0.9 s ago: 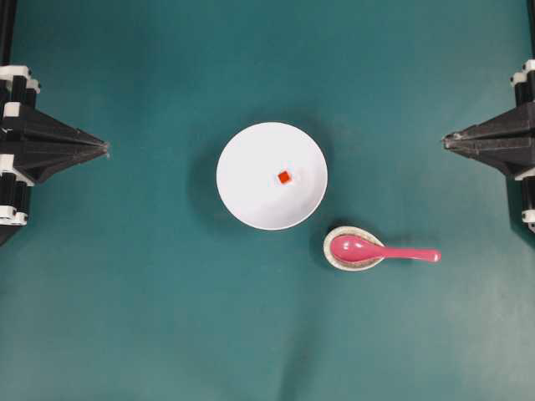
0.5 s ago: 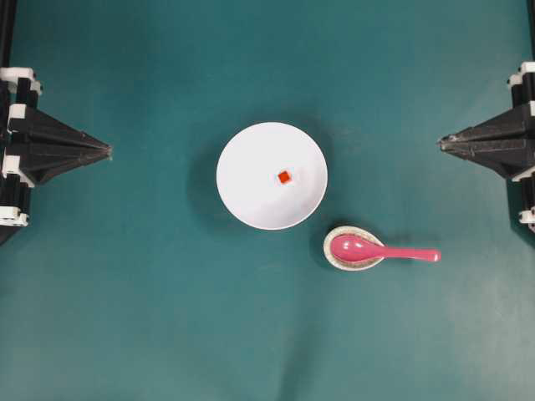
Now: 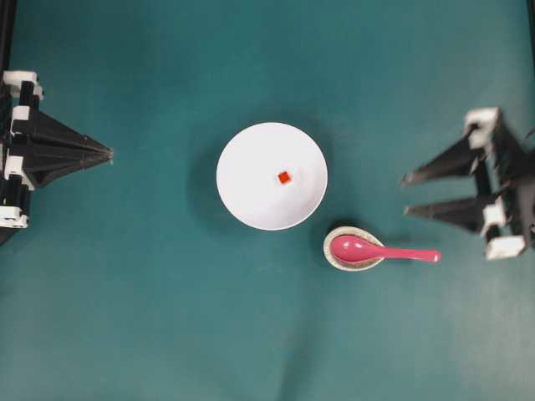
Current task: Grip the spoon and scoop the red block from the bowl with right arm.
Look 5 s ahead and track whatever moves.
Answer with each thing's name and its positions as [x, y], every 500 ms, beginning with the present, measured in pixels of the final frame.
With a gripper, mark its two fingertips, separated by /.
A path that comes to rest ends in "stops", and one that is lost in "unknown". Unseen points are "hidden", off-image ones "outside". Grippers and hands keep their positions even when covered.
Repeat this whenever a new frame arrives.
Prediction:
pink spoon: [382, 251] [382, 251] [381, 251] [379, 250] [360, 234] [341, 218] [315, 201] [312, 191] [316, 175] [317, 173] [310, 176]
red block: [284, 177] [284, 177] [284, 177] [284, 177] [284, 177] [284, 177] [284, 177] [284, 177] [284, 177] [273, 181] [271, 181]
robot's right gripper: [417, 226]/[407, 174] [413, 256]/[410, 212] [420, 268]/[419, 225] [418, 264]/[419, 221] [417, 255]/[417, 227] [404, 240]/[405, 210] [359, 209]/[363, 184] [333, 206]/[341, 183] [342, 180]/[350, 154] [337, 177]/[346, 150] [330, 179]/[338, 153]

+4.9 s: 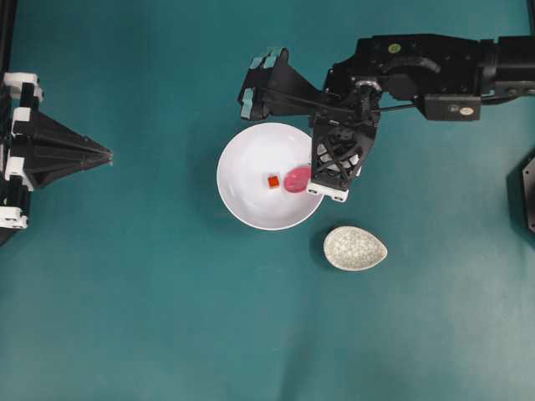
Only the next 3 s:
pink spoon: [313, 175] [296, 176] [280, 177] [264, 177] [282, 181] [303, 171] [311, 150]
red block: [273, 181] [259, 180] [245, 179] [231, 178] [247, 180] [272, 168] [281, 147]
robot's right gripper: [331, 178]/[339, 151] [315, 180]/[322, 153] [296, 181]/[303, 155] [284, 184]/[291, 158] [300, 189]/[307, 162] [345, 185]/[350, 157] [359, 168]/[362, 136]

